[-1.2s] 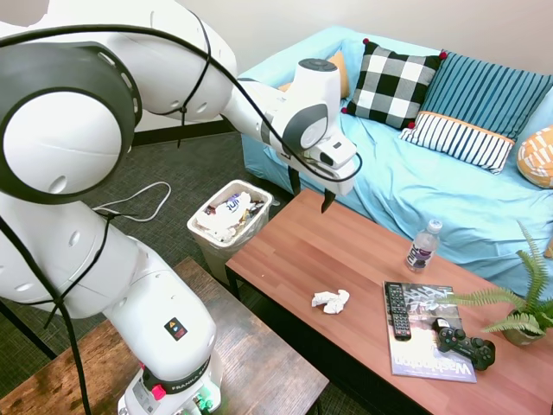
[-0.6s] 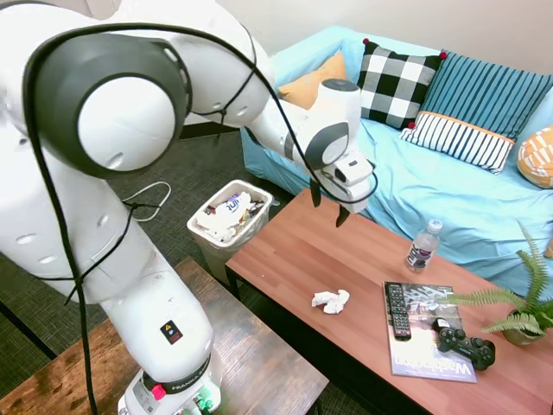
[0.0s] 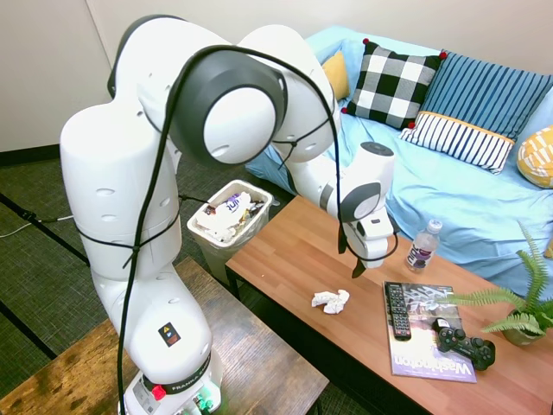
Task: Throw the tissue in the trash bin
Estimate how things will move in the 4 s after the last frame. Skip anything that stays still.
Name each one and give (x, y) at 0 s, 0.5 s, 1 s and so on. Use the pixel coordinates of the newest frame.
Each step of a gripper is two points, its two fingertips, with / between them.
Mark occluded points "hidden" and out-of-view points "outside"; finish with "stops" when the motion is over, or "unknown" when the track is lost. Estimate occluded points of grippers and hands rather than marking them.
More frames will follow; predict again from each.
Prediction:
crumpled white tissue: (331, 301) (331, 301) (331, 301) (329, 299) (327, 296) (326, 281) (311, 246) (267, 213) (230, 185)
gripper: (355, 269)/(343, 247) (349, 296)/(339, 274) (343, 308)/(333, 286) (341, 308)/(331, 286) (338, 301)/(331, 287) (339, 293)/(336, 288) (323, 241)/(322, 241) (274, 193)/(273, 192) (234, 187)/(234, 186)

